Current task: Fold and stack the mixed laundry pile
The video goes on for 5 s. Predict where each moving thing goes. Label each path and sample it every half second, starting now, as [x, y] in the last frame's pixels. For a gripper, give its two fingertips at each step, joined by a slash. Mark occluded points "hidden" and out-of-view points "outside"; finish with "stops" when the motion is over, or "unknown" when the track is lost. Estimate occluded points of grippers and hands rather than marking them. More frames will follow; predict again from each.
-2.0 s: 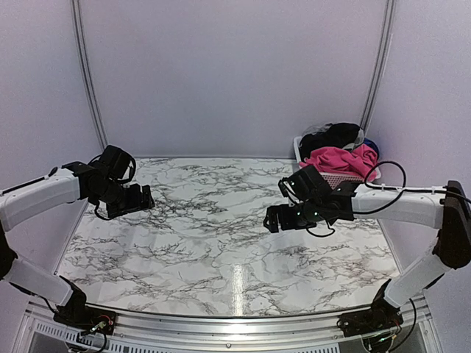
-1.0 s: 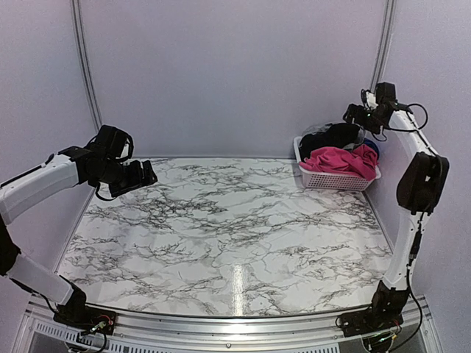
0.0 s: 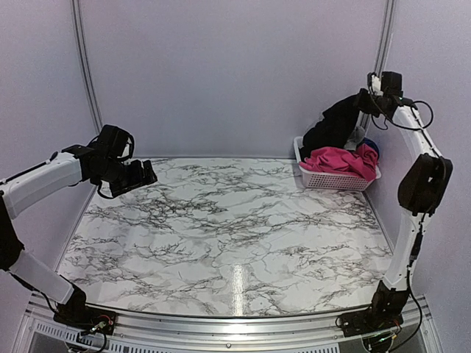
black t-shirt: [333, 126] [337, 104] [335, 84] [261, 109] [195, 187] [190, 237] [188, 231] [184, 220] [183, 220] [183, 219] [193, 199]
robot's left gripper: [131, 188]/[156, 179] [133, 184]/[158, 174] [133, 181]/[157, 172] [130, 177]/[153, 165] [115, 184]/[137, 172] [138, 233]/[157, 227] [147, 230]/[154, 228] [132, 215]/[149, 209] [135, 240]/[153, 235] [141, 238]/[145, 237] [128, 182]/[128, 182]
robot's right gripper: [354, 102]/[354, 102] [357, 64]/[357, 64] [356, 31]/[356, 31] [273, 12]/[273, 12] [286, 161]/[303, 167] [226, 219]/[239, 215] [236, 233]/[247, 230] [234, 222]/[246, 216] [222, 236]/[235, 228] [242, 235]/[242, 235] [277, 169]/[277, 169]

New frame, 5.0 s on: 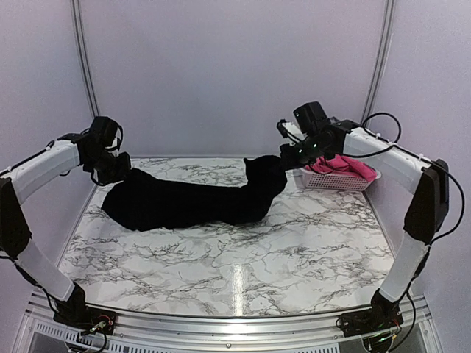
black t-shirt: [194, 198] [196, 159] [205, 144] [190, 152] [188, 159] [216, 223] [216, 223] [216, 221] [219, 216] stops
robot's left gripper: [128, 177]/[128, 177] [108, 109]/[108, 109] [90, 64]/[90, 64] [106, 82]/[106, 82] [99, 40]/[99, 40] [188, 170]/[214, 168] [128, 220]/[152, 214] [121, 254]/[135, 253] [127, 248]/[130, 248] stops
robot's right gripper: [280, 164]/[280, 164] [305, 85]/[305, 85] [344, 22]/[344, 22] [308, 56]/[309, 56] [295, 51]/[297, 53] [287, 139]/[303, 149] [231, 233]/[249, 231] [247, 242]/[261, 241] [263, 200]/[277, 200] [231, 220]/[244, 221] [230, 221]/[238, 223]

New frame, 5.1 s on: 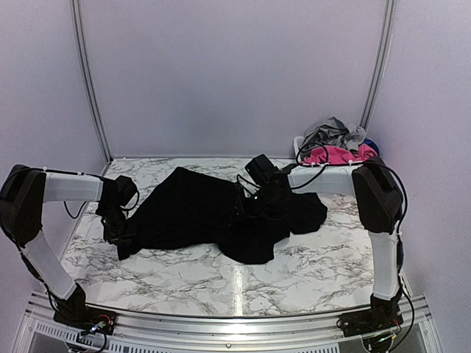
black t-shirt: [219, 216] [218, 214] [217, 215] [216, 217] [217, 217] [219, 213] [217, 154] [204, 130] [206, 162] [211, 174] [214, 189]
robot's left gripper: [128, 247]/[130, 246] [117, 247]/[134, 243] [105, 254]/[128, 247] [112, 256]/[126, 251] [120, 252]/[120, 252] [111, 239]/[111, 239] [91, 131]/[91, 131] [66, 58]/[66, 58] [124, 62]/[124, 62] [107, 40]/[107, 40] [123, 203]/[123, 203]
robot's right gripper: [230, 222]/[237, 223] [238, 211]/[239, 211] [256, 213]/[257, 213] [265, 232]/[265, 232] [278, 245]/[278, 245] [295, 215]/[295, 215] [345, 95]/[346, 95] [387, 24]/[387, 24] [335, 42]/[335, 42] [360, 4]/[360, 4] [315, 170]/[315, 170]

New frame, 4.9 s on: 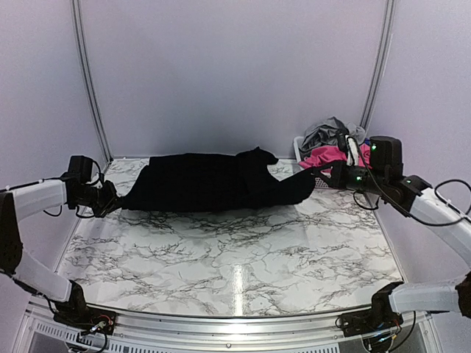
black t-shirt: [215, 184] [212, 211] [213, 222] [213, 223] [208, 233] [201, 246] [202, 244] [206, 240] [210, 233] stops
robot's left gripper: [123, 203]/[123, 203] [100, 255]/[112, 243] [104, 219]/[117, 208] [139, 207]/[142, 205] [123, 234]/[124, 234] [115, 224]/[123, 219] [133, 195]/[137, 194] [135, 178]/[140, 176] [120, 201]/[130, 196] [98, 254]/[111, 243] [97, 268]/[110, 256]
robot's right gripper: [315, 170]/[315, 170] [298, 262]/[304, 261] [279, 206]/[298, 208] [267, 203]/[278, 204] [282, 245]/[292, 244] [277, 217]/[290, 217] [260, 193]/[271, 192] [271, 174]/[283, 173] [273, 179]/[287, 181] [298, 262]/[314, 267] [297, 299]/[310, 301]

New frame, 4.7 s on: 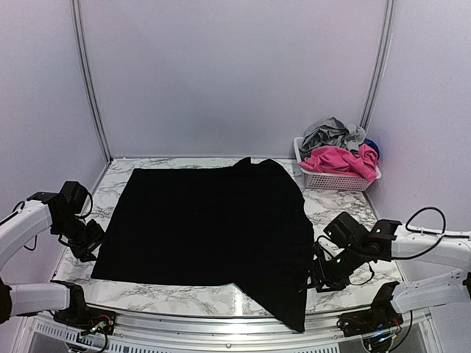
black t-shirt: [211, 231] [211, 231] [211, 231] [211, 231] [212, 229] [211, 221] [210, 211] [210, 207] stops
robot's left gripper: [97, 258]/[110, 246] [96, 275]/[108, 264] [93, 276]/[102, 267] [92, 280]/[98, 275] [96, 274]/[96, 274] [91, 253]/[91, 253] [97, 213]/[97, 213] [107, 210]/[107, 210] [99, 216]/[113, 203] [93, 240]/[108, 230] [98, 244]/[110, 236]
robot's right gripper: [300, 287]/[316, 290] [294, 298]/[302, 299] [301, 294]/[301, 294] [302, 294]/[302, 294] [300, 287]/[300, 287] [298, 265]/[298, 266] [300, 217]/[300, 217] [291, 200]/[292, 200] [301, 198]/[310, 203] [302, 227]/[311, 231] [301, 234]/[308, 236]

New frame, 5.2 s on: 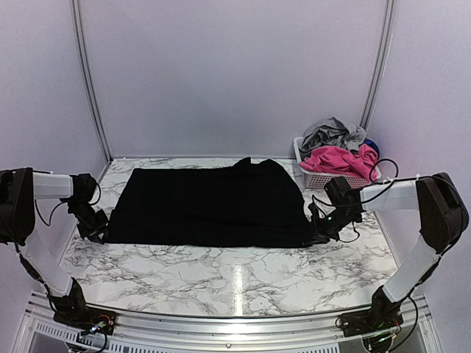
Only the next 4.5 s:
black t-shirt: [210, 207] [211, 212] [213, 227] stops
robot's left gripper: [103, 242]/[108, 239] [101, 243]/[101, 243] [93, 267]/[104, 260] [116, 221]/[136, 209] [242, 200]/[253, 200] [261, 230]/[271, 232] [262, 230]/[270, 231] [270, 232]/[270, 232] [261, 221]/[261, 221] [243, 217]/[243, 217]
robot's right gripper: [305, 241]/[306, 242] [315, 239]/[315, 239] [319, 262]/[327, 264] [300, 229]/[311, 231] [305, 226]/[315, 230] [310, 240]/[319, 245] [306, 239]/[316, 245] [306, 239]/[316, 245] [305, 236]/[316, 243] [309, 240]/[317, 244]

